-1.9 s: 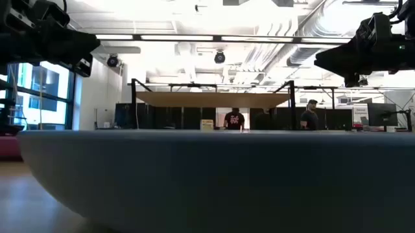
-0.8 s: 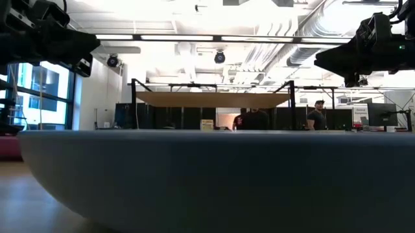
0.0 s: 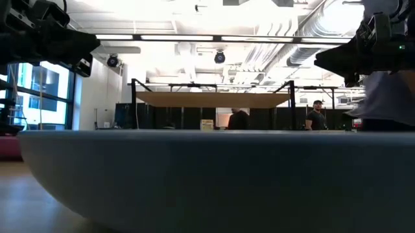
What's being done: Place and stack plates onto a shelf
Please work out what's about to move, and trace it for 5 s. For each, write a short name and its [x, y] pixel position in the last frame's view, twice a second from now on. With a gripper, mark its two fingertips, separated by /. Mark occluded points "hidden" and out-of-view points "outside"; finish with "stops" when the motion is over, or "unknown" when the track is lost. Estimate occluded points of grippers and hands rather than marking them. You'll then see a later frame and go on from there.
robot's left gripper: [99, 43]/[97, 41] [100, 43]/[97, 40] [106, 38]/[105, 35] [104, 11]/[103, 8] [100, 5]/[99, 2] outside outside outside outside outside outside
robot's right gripper: [315, 59]/[313, 64] [315, 59]/[313, 63] [315, 59]/[313, 63] [315, 52]/[313, 58] [317, 41]/[314, 48] [324, 2]/[320, 15] [310, 8]/[312, 15] [318, 51]/[322, 54] [329, 97]/[332, 99] [330, 125]/[333, 126] [325, 139]/[329, 137]

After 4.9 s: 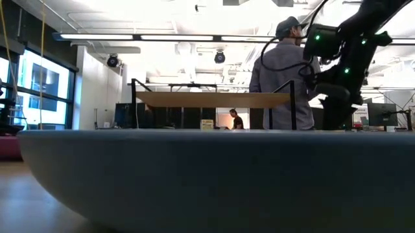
orange plate: hidden hidden hidden hidden hidden [337, 126] [316, 92] [296, 57] [269, 37] [247, 60] [244, 79]
robot's right gripper: [324, 134]/[329, 134] [325, 147]/[329, 144] [324, 155]/[327, 152] [326, 154]/[326, 153] [321, 142]/[321, 142] [312, 119]/[312, 119] [320, 91]/[320, 91] [295, 46]/[295, 46] [259, 27]/[259, 27] [240, 56]/[240, 56] [234, 72]/[234, 72]

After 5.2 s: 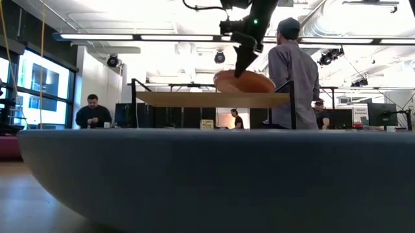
orange plate: [244, 83] [247, 86] [249, 88] stops
robot's left gripper: outside outside outside outside outside [154, 1]/outside [173, 53]/[176, 47] [179, 99]/[184, 94] [176, 128]/[183, 124] [174, 146]/[182, 143] [174, 149]/[181, 147]
robot's right gripper: [236, 78]/[236, 78] [239, 86]/[239, 86] [240, 86]/[240, 86] [238, 78]/[239, 78] [231, 27]/[232, 28] [241, 8]/[243, 10] [255, 8]/[257, 10] [257, 2]/[258, 5] stops

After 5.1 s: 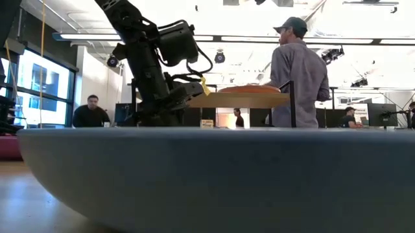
pale green plate: hidden hidden hidden [209, 38] [206, 40] [202, 42] [200, 46] [202, 50] [202, 50] stops
robot's left gripper: [174, 149]/[180, 147] [175, 154]/[176, 154] [183, 125]/[183, 125] [185, 64]/[185, 64] [177, 58]/[177, 58] [178, 52]/[178, 52] [178, 51]/[178, 51] [179, 55]/[179, 55] [180, 54]/[180, 54] [181, 52]/[181, 52] [181, 52]/[182, 52]
robot's right gripper: [257, 2]/[258, 4] [257, 2]/[258, 4] [257, 2]/[258, 4] [255, 3]/[257, 5] outside/[235, 1] [235, 8]/[237, 10] [227, 12]/[232, 16] [220, 23]/[225, 25] [218, 30]/[224, 32] [222, 36]/[225, 37] [224, 36]/[224, 36]

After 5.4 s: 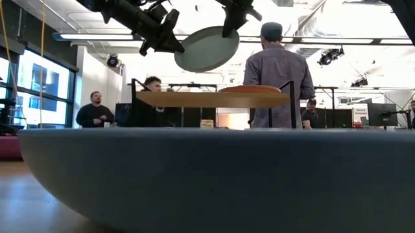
pale green plate: [207, 49] [211, 50] [234, 39] [239, 44] [245, 53] [247, 65] [250, 79] [250, 82] [248, 85] stops
robot's left gripper: [182, 52]/[184, 51] [181, 52]/[185, 48] [177, 35]/[181, 30] [176, 38]/[180, 34] [176, 38]/[180, 34] [176, 39]/[180, 35] [176, 39]/[180, 35] [176, 39]/[180, 35] [175, 40]/[179, 35] [175, 42]/[179, 37] [155, 69]/[159, 67]
robot's right gripper: [224, 37]/[224, 37] [229, 38]/[229, 38] [251, 29]/[251, 29] [263, 43]/[263, 43] [257, 55]/[257, 55] [255, 67]/[255, 67] [256, 79]/[256, 79] [256, 80]/[256, 80] [256, 80]/[258, 82] [256, 80]/[257, 82] [255, 61]/[256, 64]

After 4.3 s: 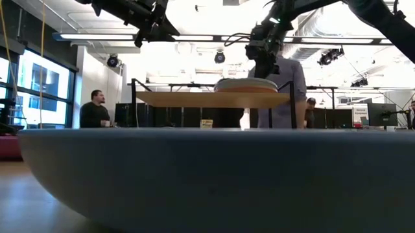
robot's left gripper: [175, 40]/[179, 35] [164, 61]/[168, 58] [144, 69]/[147, 65] [134, 63]/[135, 58] [121, 67]/[122, 64] [93, 89]/[93, 90] [84, 110]/[84, 111] [84, 107]/[85, 107] [108, 69]/[108, 64] [133, 37]/[131, 31] [139, 28]/[137, 21]
robot's right gripper: [255, 80]/[256, 82] [256, 73]/[258, 76] [254, 41]/[255, 44] [248, 16]/[249, 21] outside outside outside outside [328, 12]/[332, 17] outside outside

